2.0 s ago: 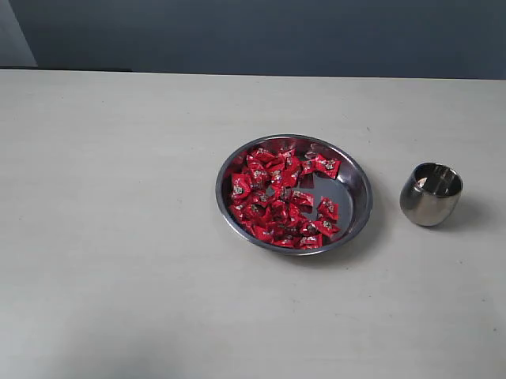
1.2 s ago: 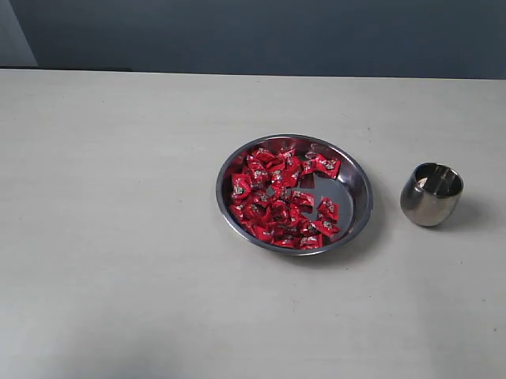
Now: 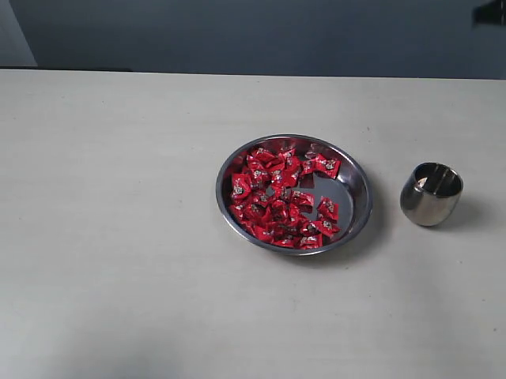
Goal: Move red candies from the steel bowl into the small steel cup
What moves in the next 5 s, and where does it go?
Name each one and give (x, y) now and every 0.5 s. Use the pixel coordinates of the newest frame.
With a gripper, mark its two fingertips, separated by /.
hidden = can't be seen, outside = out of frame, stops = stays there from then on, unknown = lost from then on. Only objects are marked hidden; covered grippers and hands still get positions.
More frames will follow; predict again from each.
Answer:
red wrapped candy: (327, 208) (327, 208) (327, 208) (327, 208) (327, 208) (327, 208) (327, 208) (328, 208) (330, 204) (349, 175) (419, 156)
red wrapped candy: (327, 166) (327, 166) (327, 166) (327, 166) hidden hidden hidden hidden hidden (315, 170) (315, 170)
red wrapped candy: (307, 167) (307, 167) (307, 167) (306, 169) (305, 175) (301, 183) stops
robot's right gripper: outside (318, 122)/(335, 116) (310, 164)/(327, 153) (313, 172)/(329, 160) (319, 171)/(320, 170) (310, 187)/(328, 176) (303, 188)/(323, 180) (306, 205)/(326, 197) (308, 218)/(329, 210) (323, 168)/(333, 163) (408, 160)/(420, 157)

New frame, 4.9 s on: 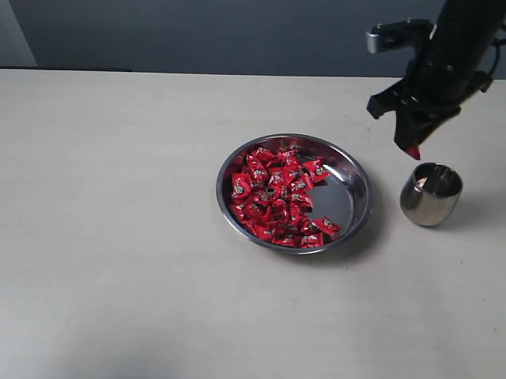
red wrapped candy: (412, 149) (440, 177) (441, 175) (444, 176) hidden hidden hidden hidden hidden hidden hidden
red wrapped candy: (327, 226) (327, 226) (327, 226) (327, 226) (327, 226) (327, 226) (327, 228) (327, 229) (337, 188) (399, 156) (432, 147)
robot's right gripper: (393, 145)/(405, 142) (424, 172)/(437, 169) (425, 169)/(437, 166) (425, 171)/(446, 165) (371, 145)/(391, 143) (312, 210)/(333, 201) (313, 229)/(334, 220) (319, 232)/(328, 228) (331, 203)/(331, 203) (416, 148)/(416, 148) (431, 148)/(431, 148)

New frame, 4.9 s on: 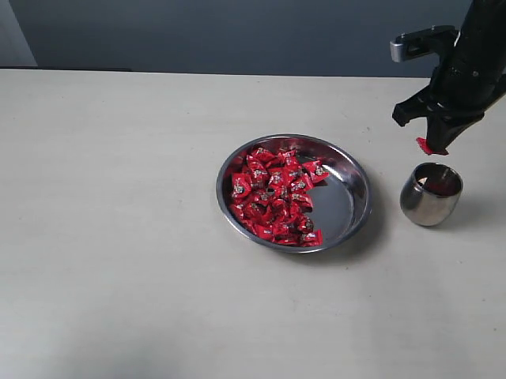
red wrapped candy: (315, 170) (315, 170) (315, 170) (316, 171) (317, 173) (316, 174) (314, 169) (337, 142) (407, 149) hidden hidden
robot's right gripper: (429, 148)/(429, 148) (438, 151)/(438, 151) (421, 155)/(441, 150) (310, 183)/(326, 176) (297, 168)/(318, 156) (302, 183)/(322, 172) (315, 179)/(315, 178) (335, 147)/(336, 147) (430, 151)/(430, 151) (447, 170)/(448, 170) (394, 154)/(412, 151)

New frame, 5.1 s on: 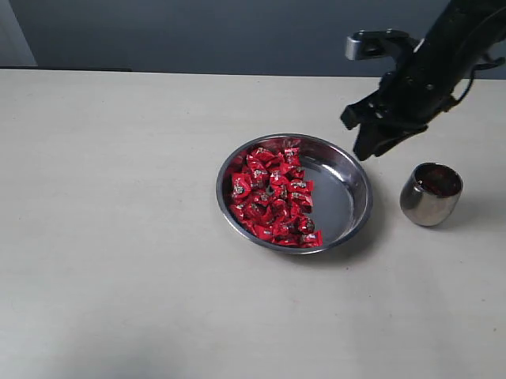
red wrapped candy: (300, 186) (300, 186) (300, 186) (299, 187) (299, 176) (327, 137) (420, 147) (433, 155) (440, 160) (437, 181) (436, 185)
robot's right gripper: (352, 155)/(368, 151) (304, 178)/(325, 170) (294, 183)/(315, 175) (292, 191)/(310, 185) (297, 179)/(306, 175) (327, 137)/(338, 132) (417, 148)/(430, 145) (436, 151)/(449, 147) (442, 159)/(458, 155) (418, 157)/(443, 153) (303, 163)/(322, 156)

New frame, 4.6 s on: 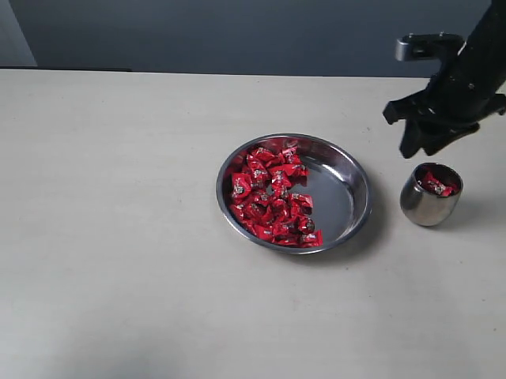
red wrapped candy: (301, 201) (301, 202) (301, 203) (300, 205) (342, 156) (402, 142) (435, 157) (439, 172) (439, 182) stops
robot's right gripper: (399, 153)/(423, 150) (300, 172)/(319, 164) (293, 196)/(311, 189) (288, 203)/(305, 197) (319, 162)/(320, 162) (418, 132)/(418, 132) (439, 149)/(440, 149) (426, 163)/(449, 158) (342, 152)/(363, 149) (292, 207)/(310, 200) (283, 209)/(301, 203)

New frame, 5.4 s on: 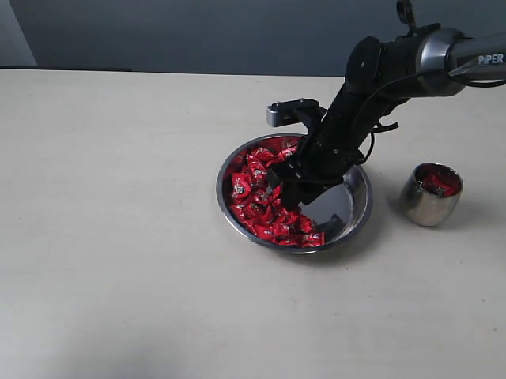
red wrapped candy: (291, 213) (292, 219) (293, 216) (316, 163) (423, 137) (453, 153) (448, 166) (433, 186) stops
robot's right gripper: (279, 207)/(297, 202) (280, 215)/(298, 209) (284, 212)/(294, 209) (302, 154)/(312, 151) (406, 122)/(418, 122) (437, 140)/(450, 140) (435, 149)/(452, 148) (388, 137)/(406, 138) (306, 209)/(321, 202) (299, 228)/(314, 222) (299, 237)/(308, 232)

